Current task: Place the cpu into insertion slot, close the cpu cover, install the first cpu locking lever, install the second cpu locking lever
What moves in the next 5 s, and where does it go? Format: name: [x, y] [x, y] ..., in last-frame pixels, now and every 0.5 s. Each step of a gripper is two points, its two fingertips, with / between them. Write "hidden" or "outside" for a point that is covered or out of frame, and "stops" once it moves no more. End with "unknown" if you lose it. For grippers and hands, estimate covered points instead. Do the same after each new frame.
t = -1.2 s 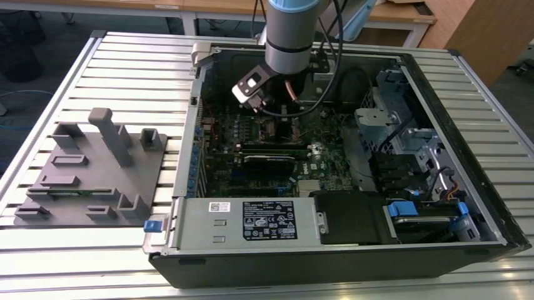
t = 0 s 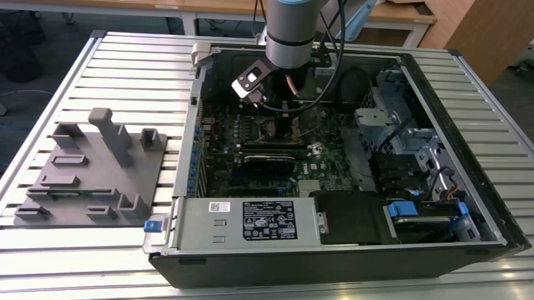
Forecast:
gripper: [281, 141]/[279, 121] [281, 140]/[279, 122] [280, 138]/[279, 125] [280, 134]/[280, 129] stops

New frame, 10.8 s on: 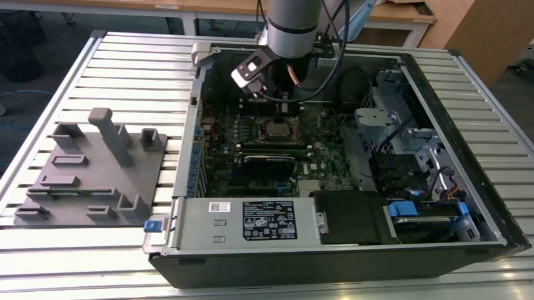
gripper: [280, 126]/[280, 126] [280, 126]/[280, 126] [280, 126]/[280, 126] [280, 124]/[280, 124] [280, 122]/[280, 122] [281, 120]/[281, 120] [281, 118]/[281, 118] stops

